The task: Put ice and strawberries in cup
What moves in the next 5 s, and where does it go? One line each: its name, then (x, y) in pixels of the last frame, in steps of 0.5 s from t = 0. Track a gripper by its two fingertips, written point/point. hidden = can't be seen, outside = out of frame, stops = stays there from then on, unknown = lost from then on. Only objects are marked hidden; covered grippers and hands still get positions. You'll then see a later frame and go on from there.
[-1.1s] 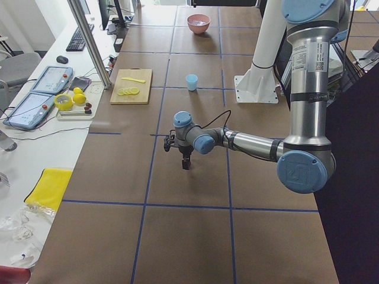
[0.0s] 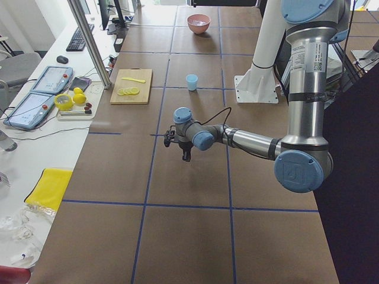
robot's left gripper: (188, 161)/(189, 156) (190, 122)/(190, 117) (200, 85)/(200, 81) (199, 77)/(199, 73) (195, 79)/(195, 75) (193, 79)/(193, 76) (193, 81)/(193, 75) (193, 81)/(192, 73) (194, 85)/(195, 78) (194, 105)/(197, 94) (188, 137)/(194, 123)

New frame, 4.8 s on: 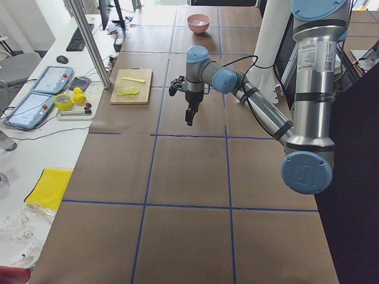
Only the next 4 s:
robot's left gripper: (190, 126)/(195, 113) (185, 163)/(192, 146) (191, 173)/(195, 154) (197, 179)/(200, 160) (197, 192)/(200, 171) (196, 196)/(197, 174) (190, 198)/(192, 177) (187, 200)/(189, 178) (187, 201)/(188, 179)

